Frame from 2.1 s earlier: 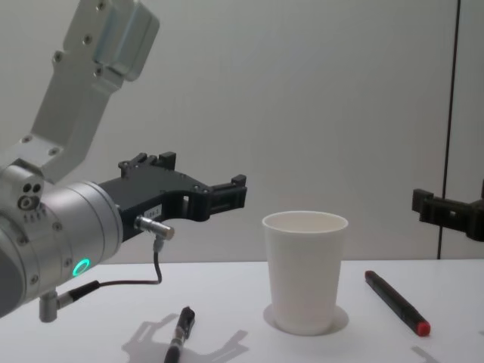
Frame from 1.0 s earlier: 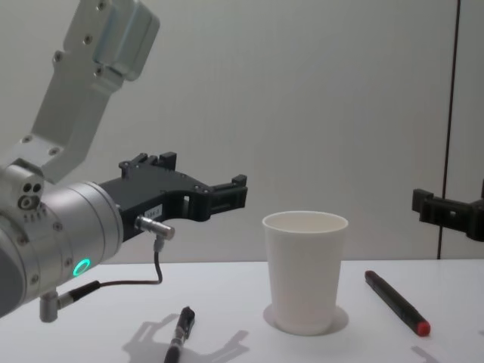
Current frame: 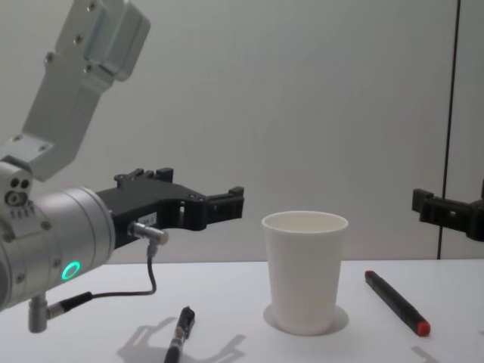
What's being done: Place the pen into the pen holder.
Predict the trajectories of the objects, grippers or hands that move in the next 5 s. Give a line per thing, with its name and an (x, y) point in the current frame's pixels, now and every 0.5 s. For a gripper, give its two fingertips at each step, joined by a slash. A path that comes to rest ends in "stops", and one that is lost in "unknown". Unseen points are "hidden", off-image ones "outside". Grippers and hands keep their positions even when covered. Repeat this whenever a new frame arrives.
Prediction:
left gripper: (166, 174)/(238, 193) (140, 187)/(214, 205) (120, 204)/(197, 221) (115, 222)/(195, 239) (123, 241)/(203, 257) (132, 262)/(211, 278) (141, 283)/(217, 300) (144, 299)/(219, 318) (144, 310)/(220, 331) (146, 319)/(221, 339) (149, 326)/(220, 346)

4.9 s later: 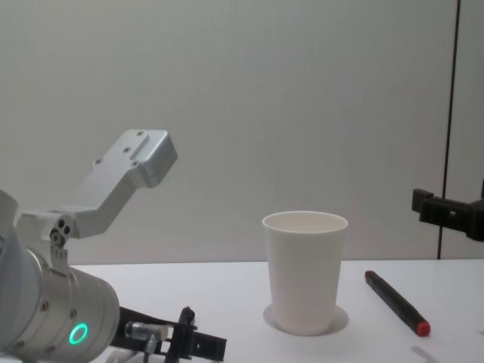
black retractable pen: (177, 345) (177, 345) (177, 345) (177, 345) (176, 345) (175, 345) (166, 343) (129, 310) (99, 255) (70, 200) (97, 171)
left gripper: (148, 325)/(222, 346) (154, 328)/(216, 345) (159, 332)/(209, 345) (165, 335)/(203, 345) (169, 338)/(193, 344) (173, 340)/(182, 343) (164, 338)/(173, 341) (129, 301)/(139, 304) (98, 248)/(108, 251) (67, 196)/(76, 199) (92, 169)/(102, 172)

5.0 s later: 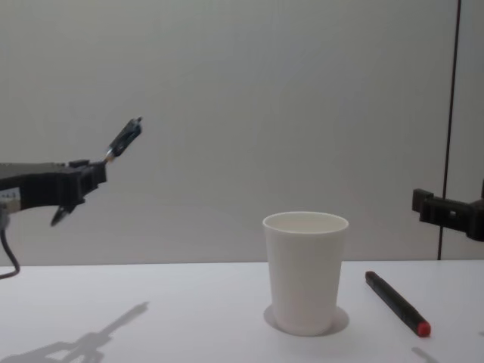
black retractable pen: (97, 171) (150, 160) (221, 160) (295, 166) (334, 172) (346, 175) (350, 176) stops
left gripper: (92, 169)/(102, 172) (143, 160)/(154, 163) (208, 160)/(221, 164) (279, 167)/(294, 173) (316, 175)/(332, 181) (327, 178)/(343, 185) (332, 179)/(347, 186) stops
right gripper: (417, 200)/(482, 189) (417, 200)/(482, 189) (417, 200)/(482, 189) (417, 200)/(482, 189) (417, 200)/(482, 189) (417, 200)/(482, 189) (414, 198)/(479, 189) (419, 190)/(476, 191) (430, 172)/(472, 190) (440, 135)/(463, 179) (441, 99)/(455, 161)

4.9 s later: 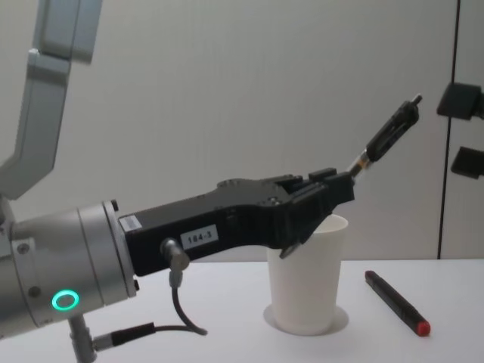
right gripper: (446, 100)/(460, 160) (420, 95)/(437, 162) (374, 111)/(405, 174) (348, 110)/(385, 170) (347, 103)/(383, 164) (348, 97)/(385, 160) (362, 95)/(399, 159) (365, 93)/(401, 159) (362, 93)/(399, 159) (357, 94)/(394, 159) (351, 99)/(384, 157)

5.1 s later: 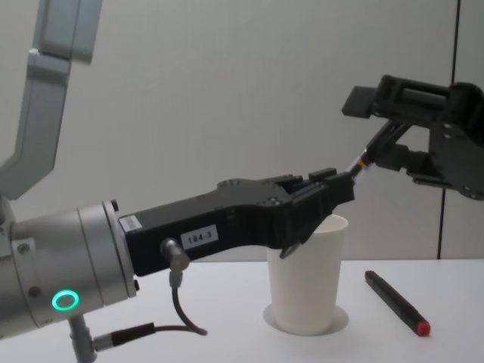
black retractable pen: (351, 176) (351, 176) (351, 174) (350, 173) (350, 173) (352, 173) (386, 169) (422, 160) (430, 127) (416, 90) (395, 84)
left gripper: (333, 179)/(349, 186) (333, 179)/(349, 186) (333, 179)/(349, 186) (330, 178)/(356, 188) (318, 177)/(374, 192) (311, 176)/(380, 194) stops
right gripper: (351, 101)/(382, 155) (359, 117)/(374, 144) (366, 124)/(371, 137) (366, 124)/(371, 137) (366, 124)/(371, 137) (368, 124)/(373, 137) (402, 121)/(407, 134) (437, 115)/(442, 126) (443, 85)/(449, 95) (427, 50)/(434, 57) (398, 49)/(408, 53)

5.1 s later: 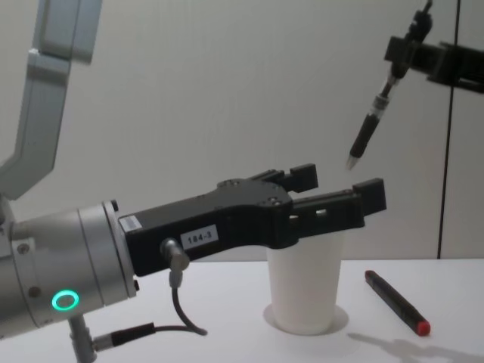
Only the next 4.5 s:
black retractable pen: (390, 83) (365, 111) (340, 138) (325, 154) hidden hidden hidden hidden hidden (306, 268)
left gripper: (311, 176)/(380, 194) (311, 176)/(380, 194) (311, 176)/(380, 194) (311, 176)/(380, 194) (311, 176)/(380, 194) (311, 176)/(380, 194) (311, 176)/(380, 194) (309, 177)/(378, 195) (294, 180)/(362, 200) (265, 182)/(333, 203)
right gripper: (392, 49)/(402, 52) (364, 78)/(376, 80) (335, 107)/(349, 107) (312, 134)/(328, 131) (293, 154)/(317, 147) (277, 160)/(325, 146) (285, 141)/(345, 128) (309, 118)/(371, 109) (346, 137)/(411, 129) (394, 180)/(463, 170)

